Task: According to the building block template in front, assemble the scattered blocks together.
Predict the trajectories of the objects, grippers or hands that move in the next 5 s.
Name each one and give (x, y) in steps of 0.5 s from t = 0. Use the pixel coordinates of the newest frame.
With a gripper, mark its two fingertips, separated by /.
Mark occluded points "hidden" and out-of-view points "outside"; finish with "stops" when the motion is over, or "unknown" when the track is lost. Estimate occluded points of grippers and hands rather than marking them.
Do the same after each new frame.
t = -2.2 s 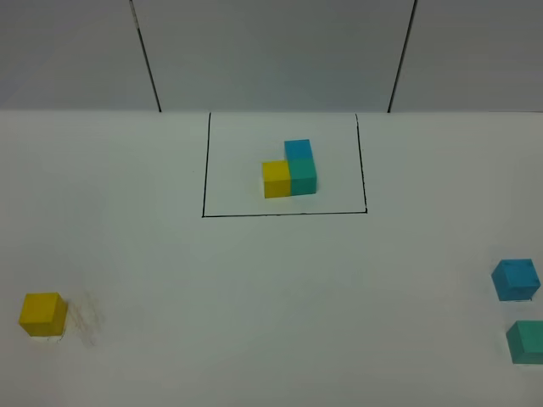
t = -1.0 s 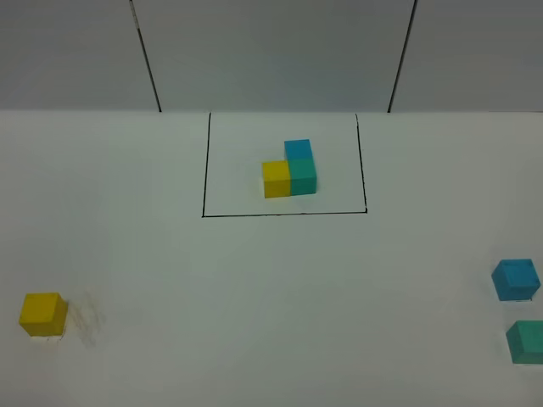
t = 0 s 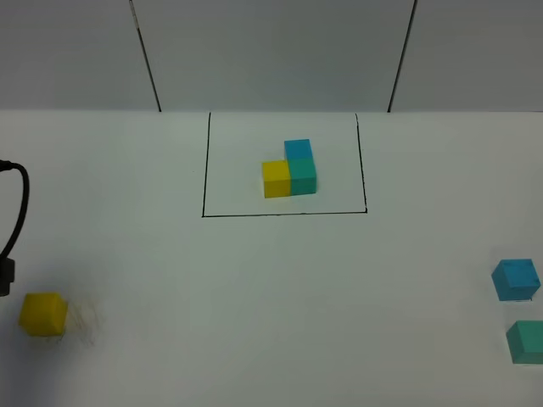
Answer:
yellow block: (43, 315) (43, 315) (43, 315) (44, 304) (44, 293) (114, 263) (220, 251) (264, 277) (271, 287) stops
left gripper: (3, 293)/(8, 271) (34, 302)/(49, 276) (49, 309)/(61, 286) (47, 305)/(58, 281) (44, 301)/(54, 277) (104, 277)/(122, 249) (220, 269)/(224, 239) (264, 293)/(266, 264) (270, 303)/(274, 274) (271, 306)/(275, 274) (272, 307)/(278, 265)

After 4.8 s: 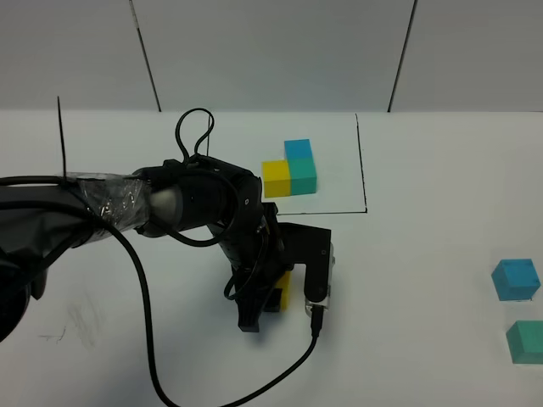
left gripper: (271, 308)/(276, 272) (274, 307)/(282, 253) (234, 215)/(254, 188) (79, 127)/(88, 86) outside outside outside outside outside outside outside

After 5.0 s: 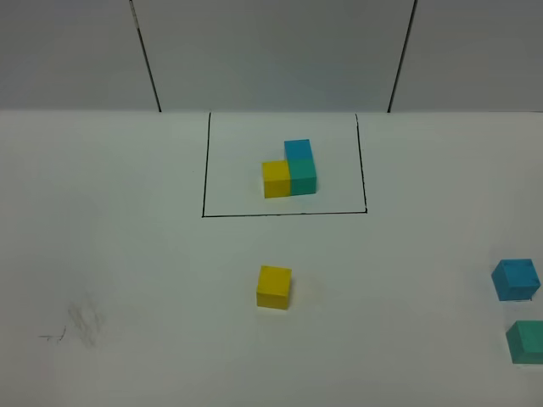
green block: (529, 343) (529, 343) (529, 343) (529, 343) (529, 343) (529, 343) (529, 343) (528, 343) (519, 329) (474, 294) (402, 279)
right gripper: outside outside outside outside (537, 330)/(530, 286) (521, 338)/(511, 295) (515, 345)/(507, 306) (523, 349)/(515, 318) (521, 342)/(512, 310) (492, 315)/(474, 276) (404, 298)/(406, 266)

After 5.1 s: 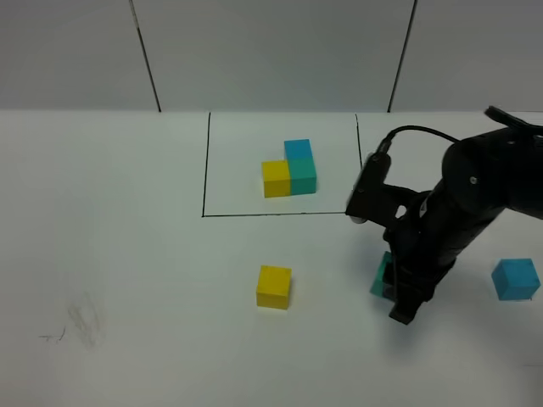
green block: (390, 277) (350, 275) (338, 275) (326, 276) (319, 274) (304, 278) (302, 286) stops
right gripper: (389, 296)/(395, 265) (350, 292)/(352, 263) (338, 291)/(339, 262) (327, 290)/(327, 262) (321, 290)/(321, 261) (305, 293)/(305, 265) (303, 301)/(303, 273) (303, 304)/(303, 275) (306, 308)/(305, 269) (336, 306)/(333, 256) (397, 289)/(392, 243)

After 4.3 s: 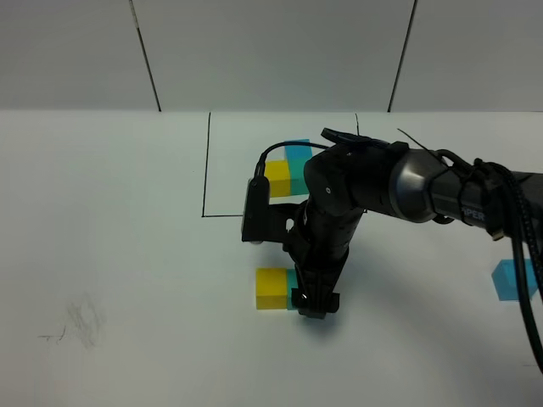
blue block: (516, 280) (516, 280) (516, 280) (516, 280) (516, 280) (516, 280) (514, 279) (491, 241) (417, 204) (374, 209) (339, 217)
right gripper: (309, 314)/(307, 261) (370, 296)/(366, 249) (432, 279)/(425, 237) (493, 262)/(484, 224) (488, 272)/(479, 237) (489, 280)/(482, 249) (504, 280)/(498, 256) (486, 242)/(480, 220) (413, 204)/(408, 183) (361, 207)/(373, 191) (319, 214)/(355, 209)

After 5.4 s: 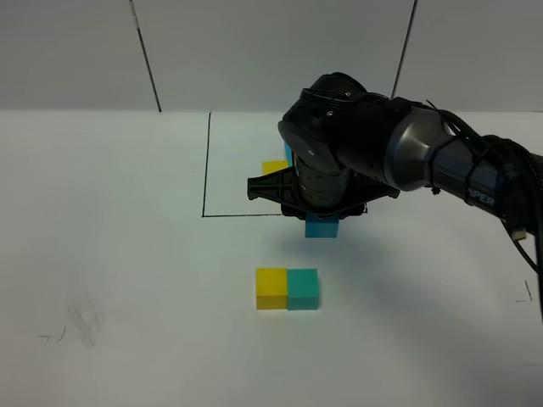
blue block: (322, 218) (311, 231) (306, 239) (304, 245) (302, 252) (301, 260) (301, 266) stops
right gripper: (300, 215)/(344, 215) (290, 228)/(331, 227) (286, 236)/(327, 234) (284, 243)/(324, 241) (283, 249)/(322, 248) (282, 257)/(321, 256) (282, 262)/(320, 262) stops

